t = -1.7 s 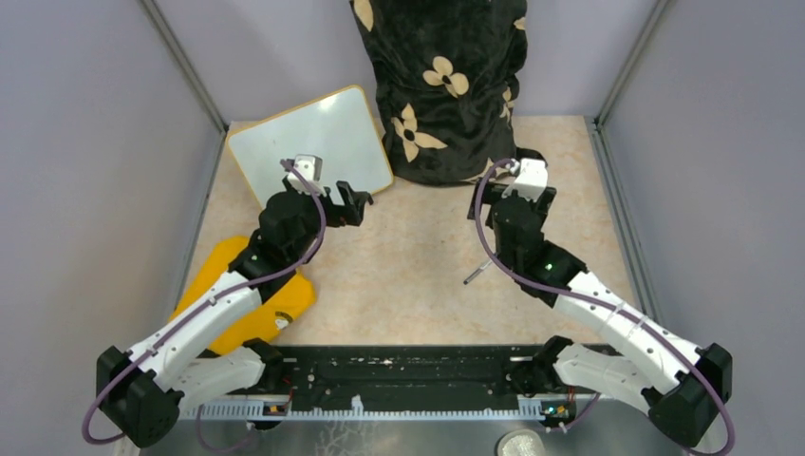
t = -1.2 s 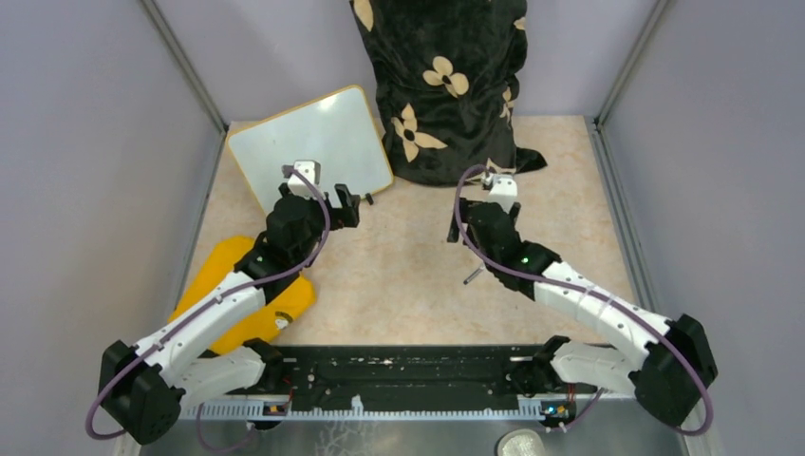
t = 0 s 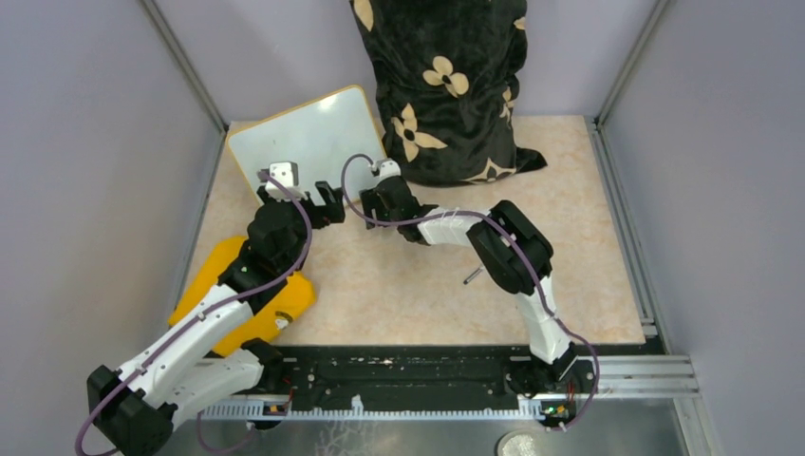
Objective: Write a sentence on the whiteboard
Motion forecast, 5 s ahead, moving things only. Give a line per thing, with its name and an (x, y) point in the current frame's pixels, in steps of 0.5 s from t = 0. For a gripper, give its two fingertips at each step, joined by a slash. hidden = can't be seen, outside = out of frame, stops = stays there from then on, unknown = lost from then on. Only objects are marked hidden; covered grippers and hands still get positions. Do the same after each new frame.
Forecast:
yellow-framed whiteboard: (313, 159) (313, 159) (313, 159) (313, 159) (319, 160) (343, 179) (375, 196) (393, 197) (405, 196) (412, 196) (415, 196)
robot's right gripper: (366, 215)/(389, 207) (365, 207)/(382, 202) (365, 203)/(376, 200) (366, 205)/(372, 203) (372, 209)/(376, 208) (394, 231)/(398, 230) (423, 252)/(426, 251) (442, 258)/(446, 258) (448, 254)/(452, 254) (456, 255)/(460, 255) (455, 256)/(461, 256)

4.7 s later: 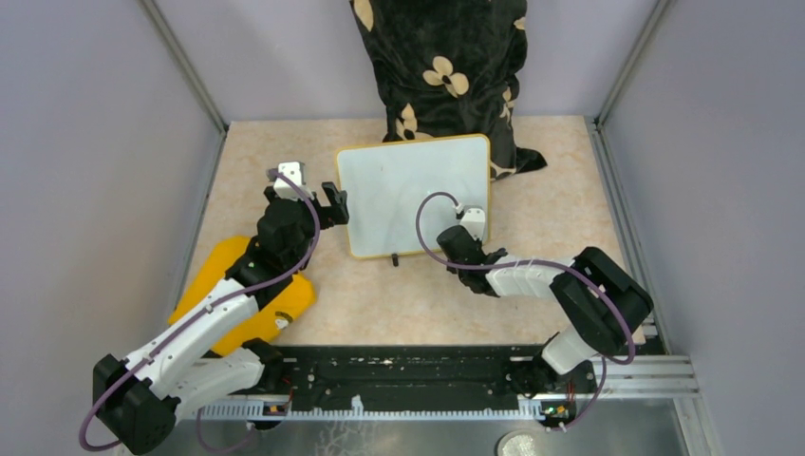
white marker pen: (484, 266) (484, 266) (484, 266) (484, 266) (484, 266) (484, 266) (487, 271) (477, 292) (467, 293) stops
robot's right gripper: (456, 255)/(460, 256) (453, 258)/(468, 258) (450, 247)/(473, 247) (468, 263)/(488, 269) (474, 268)/(490, 273) (474, 271)/(486, 274) (478, 276)/(479, 276) (477, 300)/(479, 300) (464, 302)/(466, 301) (458, 293)/(470, 291) (458, 288)/(468, 286)

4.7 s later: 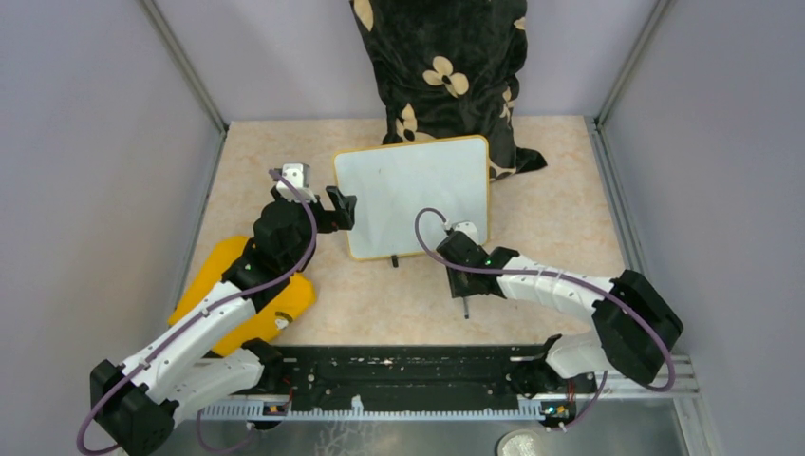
white marker pen: (463, 291) (462, 291) (461, 292) (460, 292) (445, 272) (429, 251) (420, 243) (417, 245) (416, 247) (415, 251) (407, 251)
blue marker cap: hidden hidden hidden (452, 268) (438, 247) (424, 225) (415, 216) (411, 218) (409, 219) (409, 222) (398, 222)
robot's left gripper: (319, 196)/(354, 196) (319, 196)/(354, 196) (318, 195)/(354, 195) (321, 191)/(356, 193) (364, 187)/(388, 201) (404, 205)/(412, 221) (415, 214)/(418, 223) (417, 217)/(418, 219) (418, 220)/(419, 222) (417, 224)/(417, 225) (407, 222)/(407, 224)
robot's right gripper: (456, 288)/(467, 286) (456, 289)/(465, 287) (460, 287)/(463, 286) (460, 288)/(461, 287) (447, 251)/(448, 251) (425, 236)/(425, 236) (418, 237)/(418, 237) (415, 240)/(415, 240) (413, 240)/(414, 239) (406, 244)/(415, 235) (395, 243)/(399, 235)

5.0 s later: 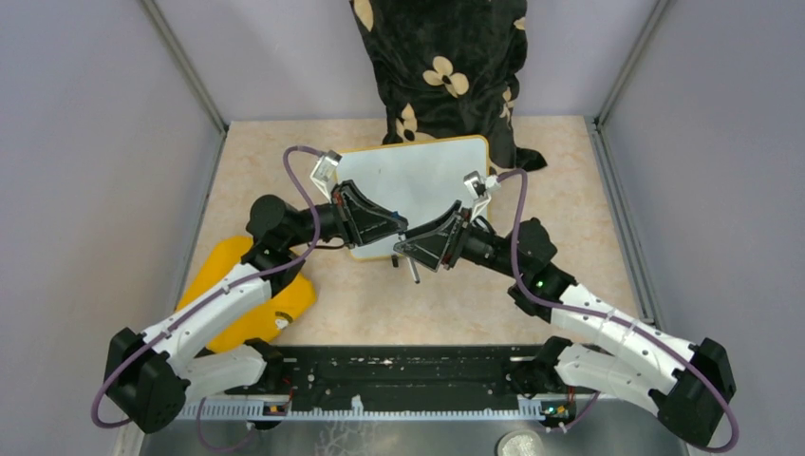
white marker pen: (406, 251) (405, 254) (407, 257) (414, 260) (421, 263) (431, 271) (468, 260) stops
blue marker cap: (398, 222) (395, 223) (394, 226) (396, 230) (397, 229) (382, 207) (363, 242) (361, 279) (361, 293) stops
robot's left gripper: (407, 222)/(407, 224) (403, 224)/(403, 225) (400, 222)/(400, 224) (403, 227)/(403, 229) (403, 229)/(403, 230) (387, 203)/(388, 204) (363, 238)/(365, 238) (363, 279)/(365, 279) (359, 294)/(362, 294) stops
robot's right gripper: (395, 243)/(399, 234) (391, 242)/(392, 240) (392, 242)/(393, 242) (402, 247)/(403, 246) (407, 249)/(407, 249) (418, 259)/(418, 258) (462, 245)/(463, 245) (463, 251)/(464, 251) stops

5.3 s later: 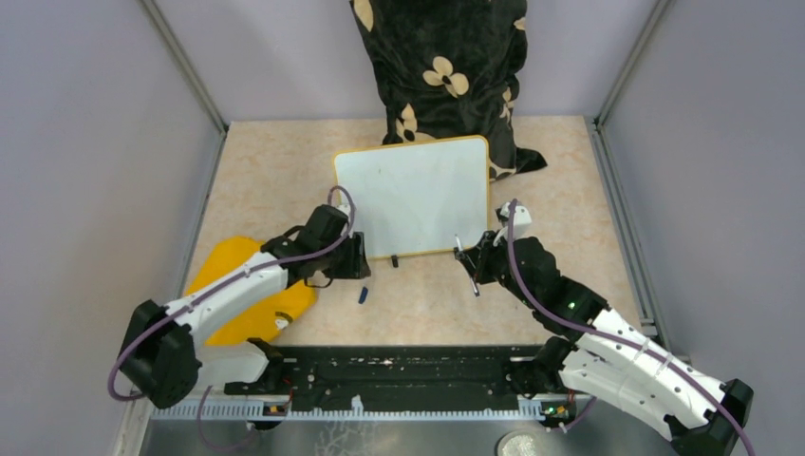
white marker pen: (467, 265) (462, 260) (445, 238) (434, 232) (415, 245) (411, 248) (410, 249) (410, 252) (406, 221) (401, 193) (395, 176)
robot's left gripper: (352, 272)/(369, 272) (331, 213)/(363, 212) (373, 172)/(399, 178) (390, 200)/(399, 215) (383, 201)/(391, 221) (399, 217)/(401, 236) (403, 224)/(400, 236) (403, 229)/(403, 230) (399, 215)/(399, 216) (378, 171)/(378, 171) (369, 158)/(368, 159)
robot's right gripper: (461, 252)/(462, 252) (454, 246)/(456, 246) (436, 221)/(437, 221) (423, 219)/(423, 218) (402, 234)/(403, 233) (398, 236)/(398, 236) (397, 237)/(397, 236) (397, 239)/(397, 238) (397, 238)/(403, 225) (413, 190)/(421, 180) (396, 185)/(400, 179)

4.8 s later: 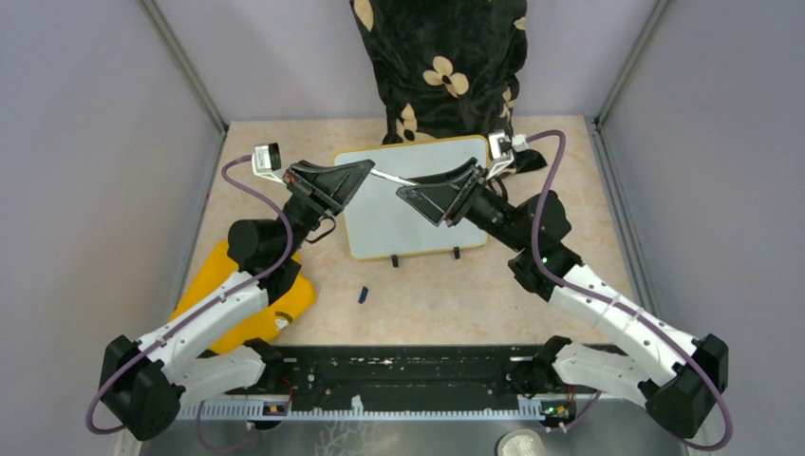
robot's right gripper: (399, 186)/(404, 179) (392, 175)/(396, 172) (391, 171)/(395, 169) (389, 172)/(393, 171) (391, 170)/(393, 170) (393, 168)/(395, 168) stops

